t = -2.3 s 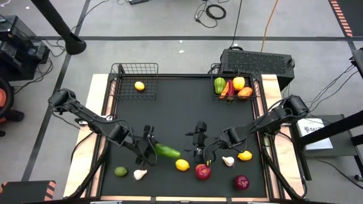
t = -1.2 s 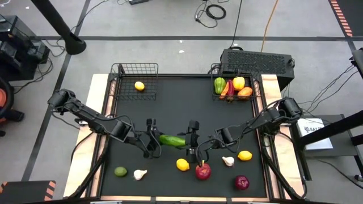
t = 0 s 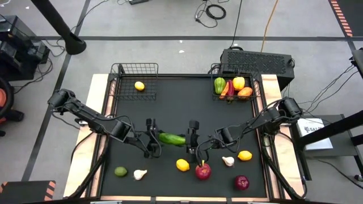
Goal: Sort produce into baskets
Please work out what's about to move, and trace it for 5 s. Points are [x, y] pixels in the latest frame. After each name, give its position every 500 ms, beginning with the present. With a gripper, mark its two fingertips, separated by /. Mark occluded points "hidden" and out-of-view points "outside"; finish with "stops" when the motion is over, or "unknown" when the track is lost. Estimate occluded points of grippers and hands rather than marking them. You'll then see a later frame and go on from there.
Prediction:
green cucumber: [172, 139] [177, 131] [212, 87] [231, 78] hidden [249, 83] stops
left gripper: [164, 132]/[163, 146] [153, 118]/[155, 134] [149, 120]/[153, 134] [149, 121]/[153, 135] [150, 121]/[153, 135] [151, 122]/[154, 136] [155, 126]/[158, 140] [161, 132]/[163, 147] [165, 135]/[166, 150] stops
right gripper: [179, 135]/[177, 146] [184, 127]/[181, 137] [218, 88]/[210, 93] [236, 79]/[227, 80] [247, 81]/[239, 83] [253, 81]/[242, 84] [246, 94]/[235, 101] [231, 118]/[225, 130] [227, 135]/[221, 147] [230, 147]/[222, 158] [232, 156]/[224, 164]

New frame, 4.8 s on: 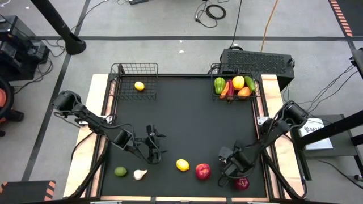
white garlic bulb: hidden hidden hidden [208, 100] hidden hidden hidden [229, 77] stops
left gripper: [166, 136]/[168, 151] [166, 136]/[168, 151] [166, 136]/[167, 151] [166, 136]/[167, 151] [166, 137]/[167, 152] [161, 144]/[161, 158] [156, 151]/[153, 166] [149, 158]/[144, 173] [136, 162]/[132, 177] [138, 166]/[135, 180] [139, 169]/[137, 180]
right gripper: [232, 155]/[223, 164] [231, 157]/[225, 164] [223, 147]/[216, 154] [215, 107]/[207, 114] [222, 73]/[214, 77] [228, 69]/[218, 73] [232, 73]/[221, 76] [229, 84]/[218, 89] [201, 116]/[196, 131] [198, 119]/[193, 133] [198, 119]/[193, 133]

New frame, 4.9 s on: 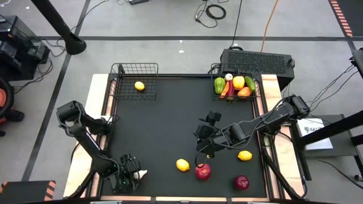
white garlic bulb: [140, 174] [140, 174] [147, 163] [154, 149] [161, 148] [165, 147] stops
left gripper: [140, 168]/[137, 180] [138, 169]/[138, 179] [145, 158]/[145, 168] [153, 144]/[152, 154] [159, 142]/[158, 153] [163, 141]/[162, 152] stops
right gripper: [198, 119]/[193, 133] [198, 119]/[193, 133] [188, 131]/[185, 147] [175, 141]/[175, 156] [171, 136]/[171, 152] [168, 135]/[169, 150] [169, 139]/[169, 149] [169, 140]/[169, 149] [169, 143]/[169, 151] stops

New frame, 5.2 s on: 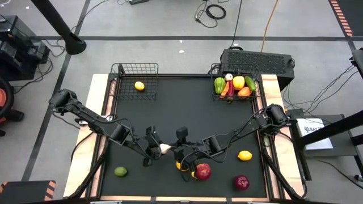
white garlic bulb: [164, 148] [165, 148] [167, 142] hidden hidden hidden hidden [237, 95] stops
left gripper: [163, 142]/[161, 155] [164, 139]/[161, 155] [157, 127]/[159, 142] [154, 129]/[156, 144] [150, 131]/[153, 145] [150, 132]/[152, 146] [155, 136]/[156, 151] [168, 146]/[166, 162] [178, 154]/[174, 170] [181, 156]/[177, 171] [182, 156]/[179, 171]
right gripper: [168, 144]/[168, 150] [169, 144]/[169, 150] [171, 139]/[171, 144] [198, 117]/[195, 122] [224, 96]/[219, 100] [237, 88]/[229, 92] [234, 98]/[225, 103] [221, 119]/[215, 128] [214, 128]/[210, 138] stops

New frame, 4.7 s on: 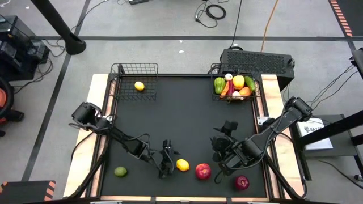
yellow lemon: [182, 165] [183, 165] [183, 165] [178, 154] [162, 121] [142, 80] [149, 84] [145, 88] [141, 92] [138, 94] [138, 94]
left gripper: [181, 155]/[178, 171] [183, 156]/[180, 172] [184, 158]/[180, 171] [179, 148]/[175, 160] [161, 116]/[160, 127] [138, 76]/[142, 86] [147, 79]/[148, 90] [150, 93]/[151, 104] [152, 106]/[153, 118] [154, 115]/[155, 127] [155, 116]/[156, 129]
right gripper: [213, 128]/[210, 138] [213, 128]/[210, 138] [213, 128]/[210, 138] [213, 128]/[210, 138] [213, 128]/[210, 138] [213, 128]/[210, 138] [212, 129]/[209, 139] [209, 144]/[207, 155] [206, 160]/[205, 171] [204, 169]/[204, 180] [204, 168]/[204, 178]

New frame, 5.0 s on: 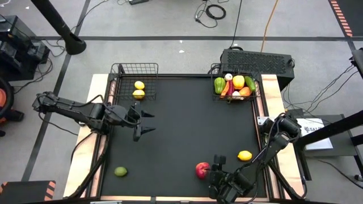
red pomegranate: [203, 170] [202, 168] [202, 167] [201, 167] [201, 167] [201, 167] [201, 167] [200, 162] [199, 156] [196, 148] [193, 144]
left gripper: [155, 116]/[156, 129] [155, 116]/[156, 129] [155, 116]/[156, 129] [155, 116]/[156, 129] [155, 116]/[156, 129] [155, 116]/[156, 129] [154, 116]/[156, 129] [157, 119]/[157, 132] [159, 124]/[159, 137] [174, 131]/[172, 150] [181, 131]/[179, 149]
right gripper: [204, 168]/[204, 178] [203, 167]/[202, 176] [203, 165]/[201, 175] [203, 164]/[201, 175] [202, 164]/[201, 174] [202, 164]/[200, 174] [202, 164]/[200, 173] [201, 160]/[200, 168] [201, 156]/[200, 162] [197, 146]/[197, 151] [193, 142]/[193, 146]

